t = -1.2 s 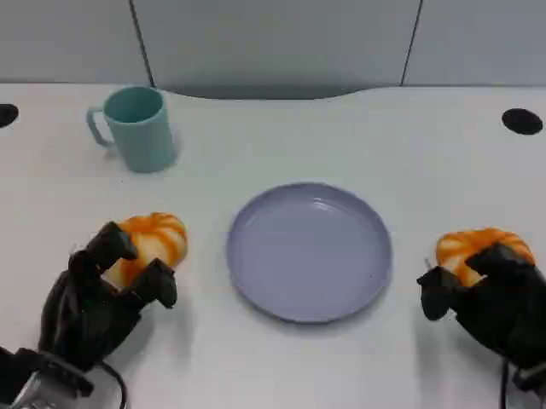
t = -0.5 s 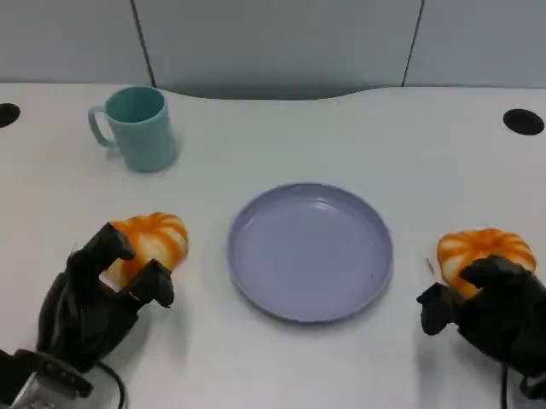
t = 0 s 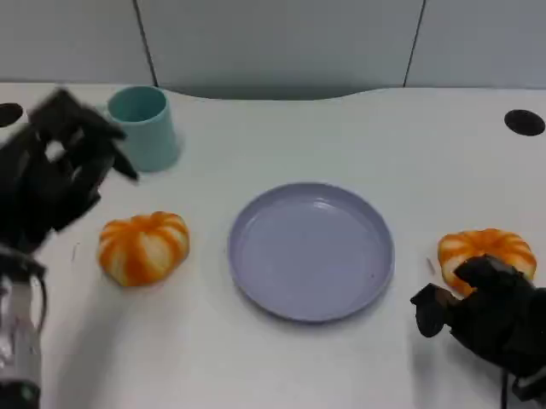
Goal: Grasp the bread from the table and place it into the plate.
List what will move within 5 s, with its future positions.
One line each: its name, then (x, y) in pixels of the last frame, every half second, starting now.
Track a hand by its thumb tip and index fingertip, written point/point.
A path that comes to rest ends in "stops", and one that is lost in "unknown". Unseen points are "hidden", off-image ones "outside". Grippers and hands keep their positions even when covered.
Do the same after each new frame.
orange striped bread roll: (142, 249) (142, 249) (143, 248) (143, 245) (139, 202) (158, 123) (274, 155) (313, 211) (309, 226) stops
left black robot hand: (135, 177)/(122, 135) (170, 191)/(166, 126) (179, 235)/(171, 169) (174, 253)/(174, 212) (167, 215)/(174, 181) (185, 143)/(199, 112) (288, 183)/(319, 161) (328, 225)/(353, 171) (301, 202)/(327, 99) (184, 163)/(259, 73) (78, 158)/(196, 116)
right black robot hand: (457, 272)/(427, 333) (455, 274)/(422, 331) (455, 278)/(422, 334) (456, 281)/(424, 338) (457, 281)/(423, 337) (449, 275)/(416, 331) (433, 276)/(400, 328) (424, 278)/(391, 330) (422, 279)/(390, 333) (421, 277)/(388, 330) (421, 275)/(386, 326)

